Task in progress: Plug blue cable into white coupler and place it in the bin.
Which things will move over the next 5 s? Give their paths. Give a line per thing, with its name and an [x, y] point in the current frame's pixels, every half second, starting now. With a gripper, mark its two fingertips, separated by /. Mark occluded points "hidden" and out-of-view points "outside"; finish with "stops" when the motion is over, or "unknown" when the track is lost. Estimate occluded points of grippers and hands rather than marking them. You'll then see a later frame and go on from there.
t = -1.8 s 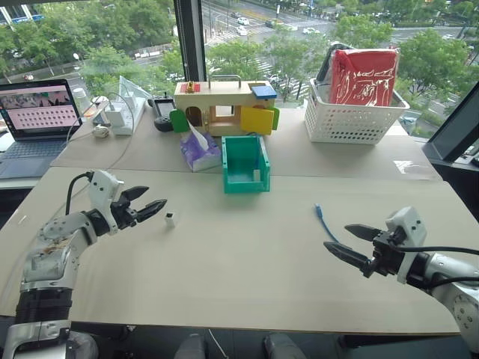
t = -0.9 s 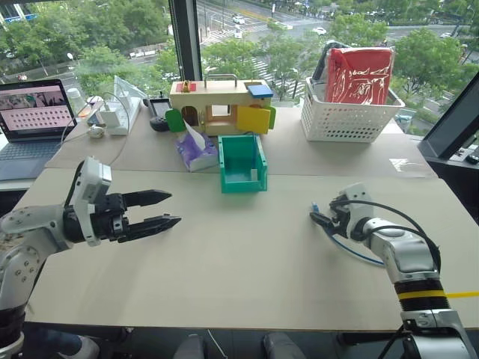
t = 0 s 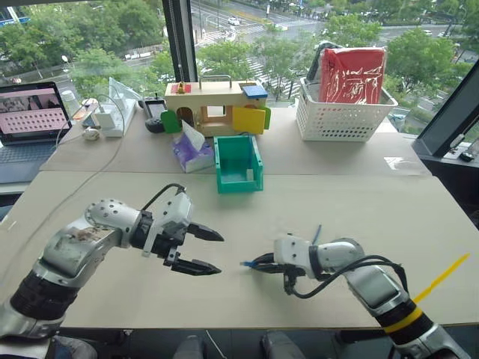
blue cable: [293, 257] [287, 264] [287, 264] [291, 253] [298, 236] [304, 222] [309, 225] [310, 228] [311, 222] [316, 196] [314, 185]
left gripper: [224, 240]/[222, 271] [231, 256]/[225, 287] [241, 261]/[237, 290] [254, 255]/[252, 278] [267, 243]/[268, 256] [279, 233]/[282, 238] [282, 236]/[285, 242] [282, 239]/[286, 245] [269, 239]/[274, 246] [198, 238]/[214, 251] [167, 225]/[190, 236]
right gripper: [253, 261]/[251, 267] [259, 246]/[259, 276] [301, 219]/[287, 243] [311, 216]/[296, 232] [301, 228]/[291, 236] [292, 235]/[287, 236] [286, 225]/[285, 231] [284, 228]/[287, 237] [287, 227]/[290, 234] [292, 204]/[294, 211] [290, 194]/[292, 201]

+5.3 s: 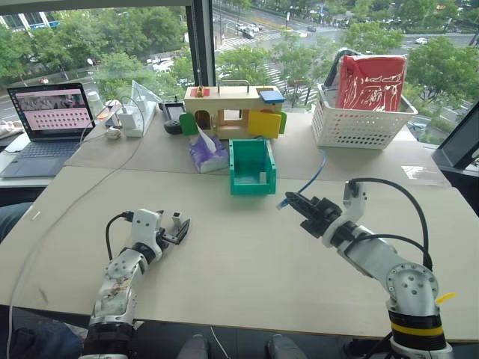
blue cable: [309, 183] [313, 185] [320, 191] [317, 214] [317, 210] [318, 213] [320, 215] [310, 205] [307, 207] [303, 212] [293, 212]
white coupler: [171, 220] [185, 219] [272, 241] [282, 243] [284, 242] [283, 242] [281, 241] [283, 241] [282, 244] [278, 247] [275, 249]
left gripper: [164, 212]/[190, 219] [185, 214]/[198, 217] [277, 238]/[282, 250] [286, 240]/[291, 251] [287, 239]/[291, 251] [287, 239]/[291, 251] [285, 239]/[290, 249] [285, 239]/[290, 249] [284, 242]/[289, 252] [281, 246]/[287, 256] [278, 248]/[284, 257]
right gripper: [286, 193]/[288, 200] [287, 196]/[290, 203] [294, 206]/[295, 214] [292, 229]/[294, 236] [291, 225]/[293, 232] [293, 226]/[294, 233] [293, 228]/[295, 236] [288, 227]/[290, 236] [285, 230]/[288, 237] [282, 233]/[285, 240] [276, 234]/[280, 242]

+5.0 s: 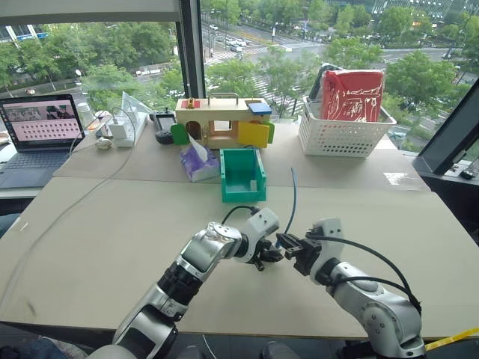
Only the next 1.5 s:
blue cable: [293, 212] [331, 159] [254, 126] [239, 138]
white coupler: [275, 249] [296, 194] [250, 167] [257, 177]
left gripper: [278, 248]/[284, 257] [242, 218]/[257, 239] [214, 195]/[235, 211] [185, 185]/[209, 200]
right gripper: [276, 234]/[280, 242] [305, 176]/[308, 183] [248, 145]/[251, 151] [264, 117]/[269, 126]

